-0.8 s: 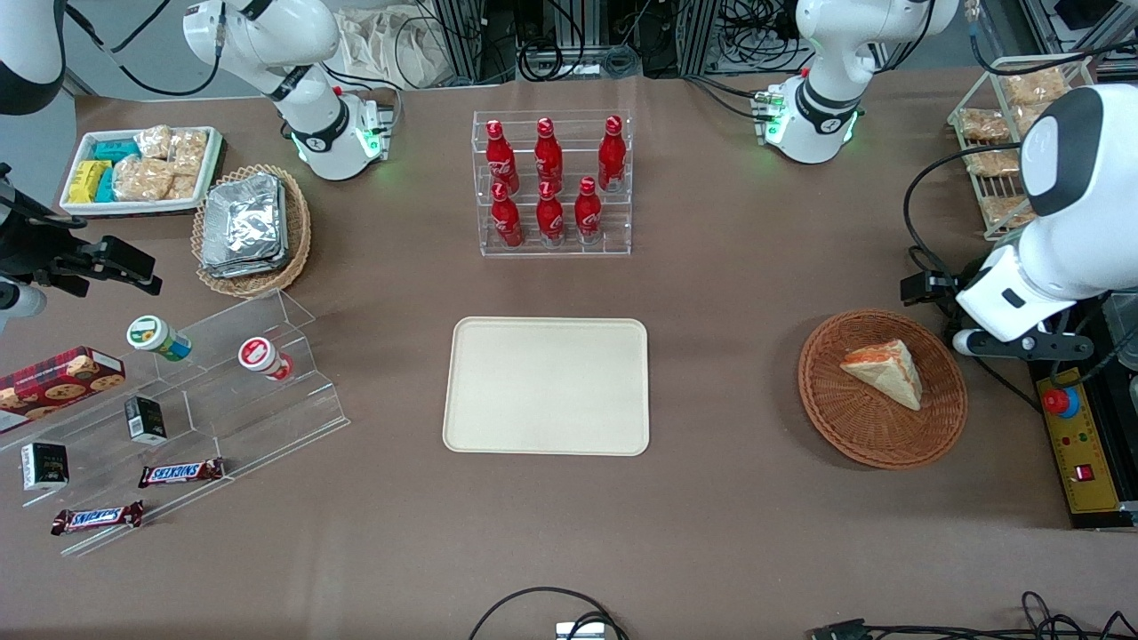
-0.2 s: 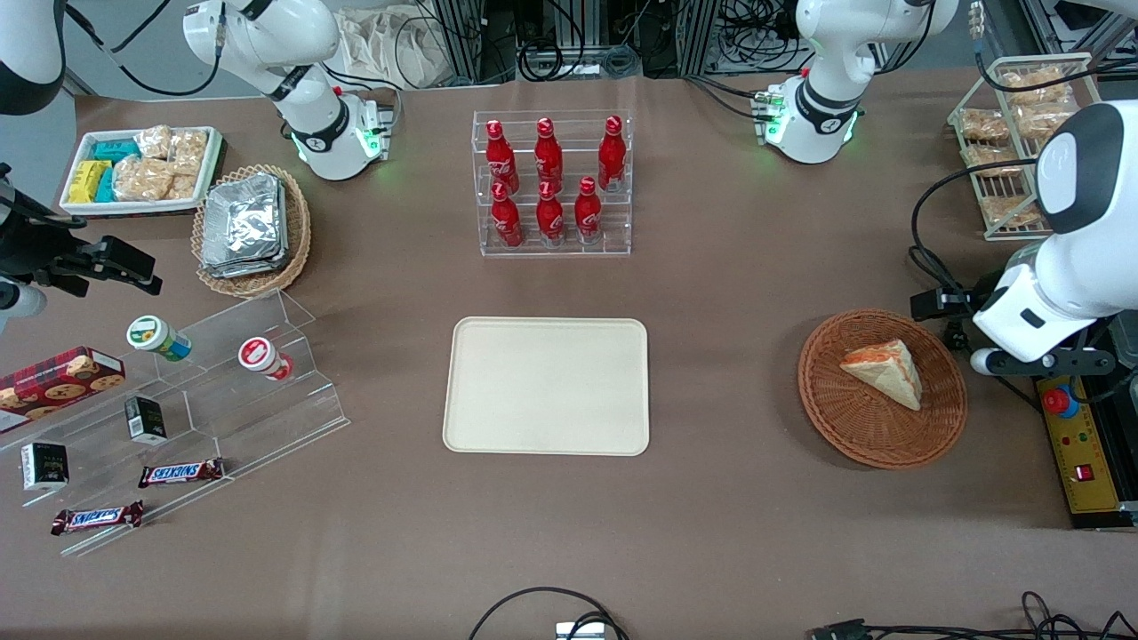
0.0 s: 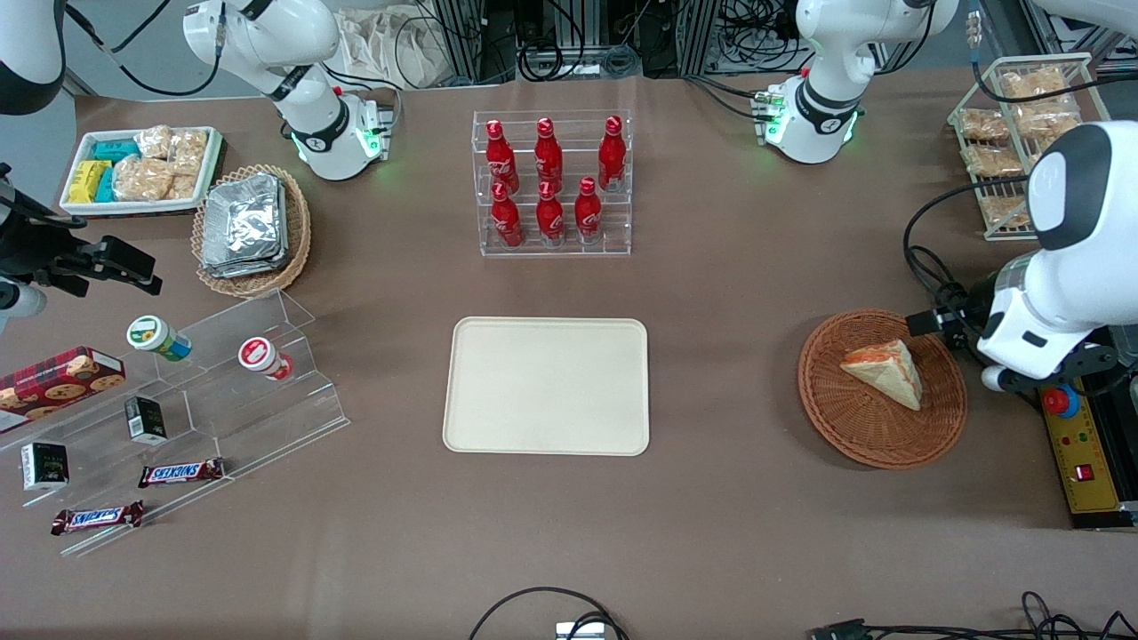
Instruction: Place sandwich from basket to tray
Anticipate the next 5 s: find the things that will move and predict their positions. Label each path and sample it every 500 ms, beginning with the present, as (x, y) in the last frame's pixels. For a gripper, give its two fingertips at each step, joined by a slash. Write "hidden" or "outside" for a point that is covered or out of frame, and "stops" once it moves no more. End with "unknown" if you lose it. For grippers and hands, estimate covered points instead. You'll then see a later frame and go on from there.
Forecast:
triangular sandwich: (885, 372) (885, 372) (885, 372) (885, 372) (885, 372) (885, 372) (885, 375) (890, 386) (886, 406) (800, 409) (731, 406)
gripper: (915, 326)/(977, 309) (906, 355)/(953, 322) (894, 360)/(929, 324) (883, 363)/(915, 327) (875, 372)/(902, 335) (875, 381)/(891, 350) (879, 375)/(887, 360) (885, 379)/(892, 371) (885, 396)/(894, 388) (799, 397)/(809, 390) (702, 397)/(713, 393)

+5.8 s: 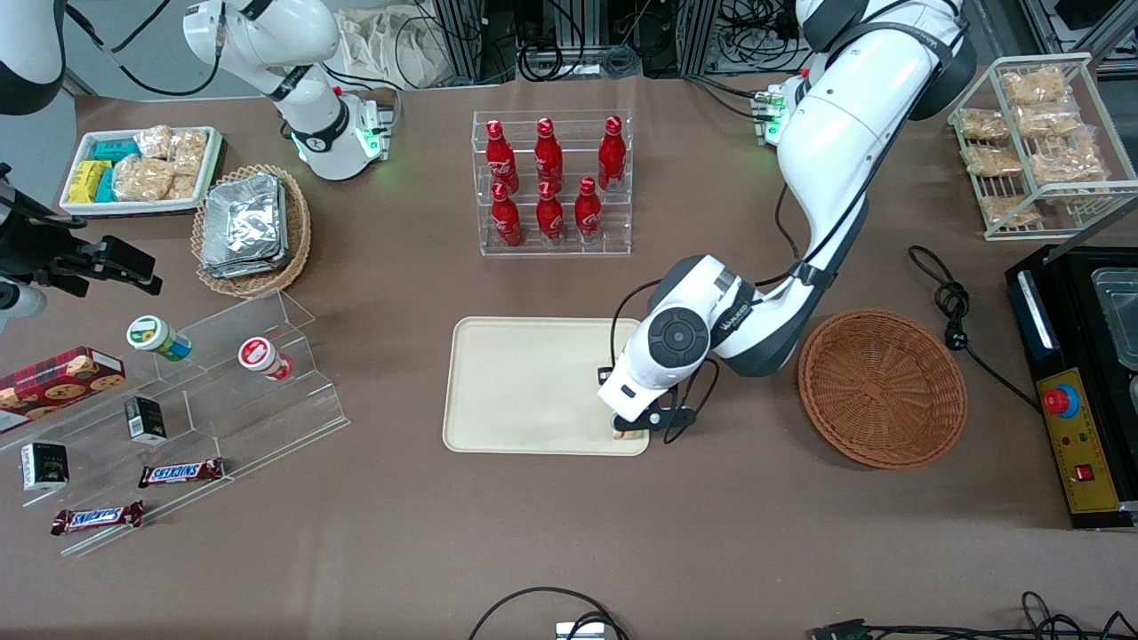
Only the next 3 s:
gripper: (627, 384)/(637, 383) (624, 381)/(634, 381) (614, 382)/(642, 381) (607, 376)/(655, 375) (633, 328)/(685, 329) (691, 289)/(745, 290) (814, 296)/(875, 293)

